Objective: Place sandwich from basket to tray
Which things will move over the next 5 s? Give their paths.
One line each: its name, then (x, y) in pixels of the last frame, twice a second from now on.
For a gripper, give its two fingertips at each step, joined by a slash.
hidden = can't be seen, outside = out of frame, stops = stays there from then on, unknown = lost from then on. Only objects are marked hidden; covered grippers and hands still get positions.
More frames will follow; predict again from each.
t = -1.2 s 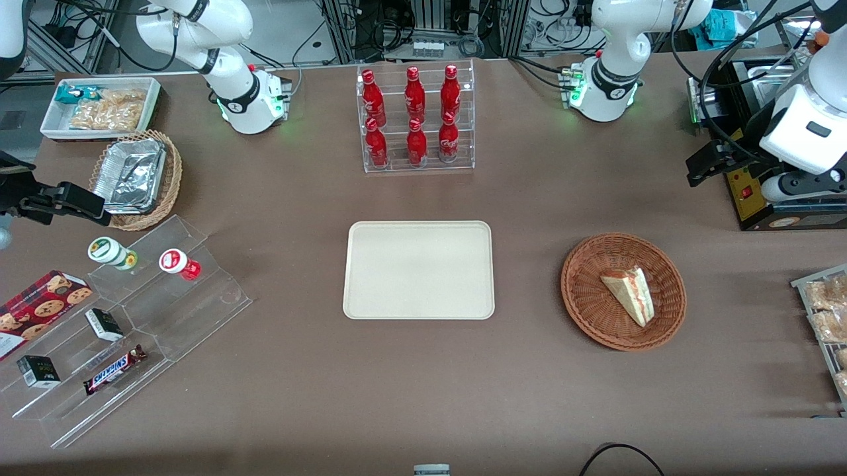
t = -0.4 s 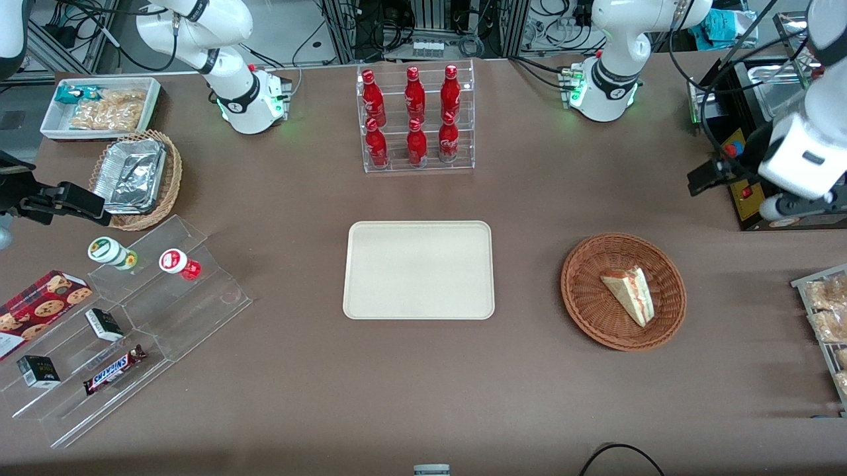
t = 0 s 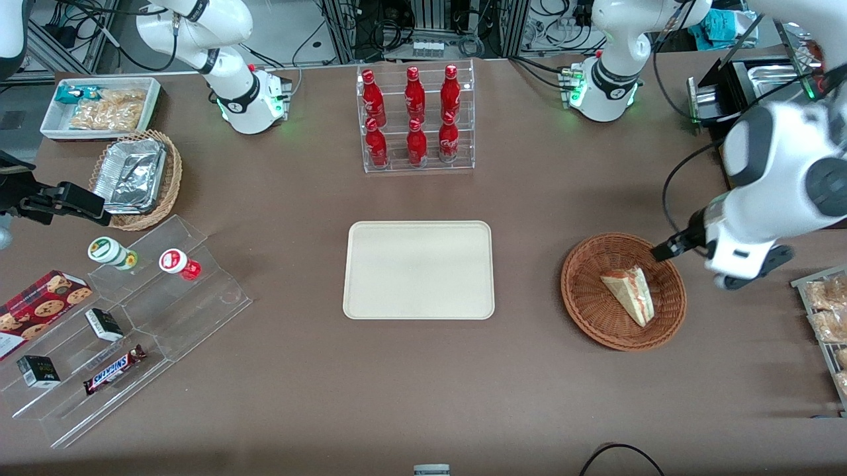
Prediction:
wedge sandwich: (630, 294) (630, 294) (631, 292) (617, 281) (530, 258) (461, 255) (435, 259) (419, 264) stops
gripper: (656, 252)/(692, 232) (624, 288)/(650, 263) (624, 294)/(641, 275) (620, 282)/(628, 274) (519, 242)/(531, 237) (450, 238)/(462, 235) (425, 251)/(437, 251) (416, 257)/(428, 256) (405, 258)/(430, 255) (476, 259)/(519, 251) (583, 241)/(627, 233)

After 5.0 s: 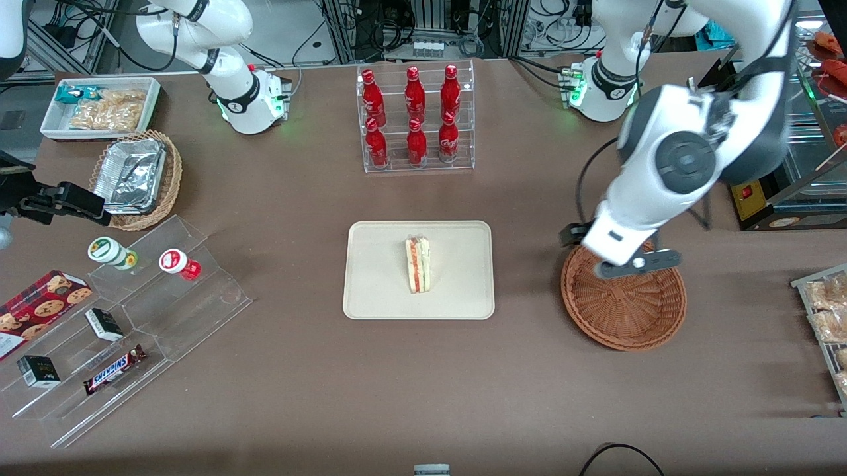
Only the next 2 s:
gripper: (574, 244)/(619, 236) (655, 214)/(703, 207) (674, 207)/(724, 199) (684, 192)/(736, 186) (681, 183)/(734, 181)

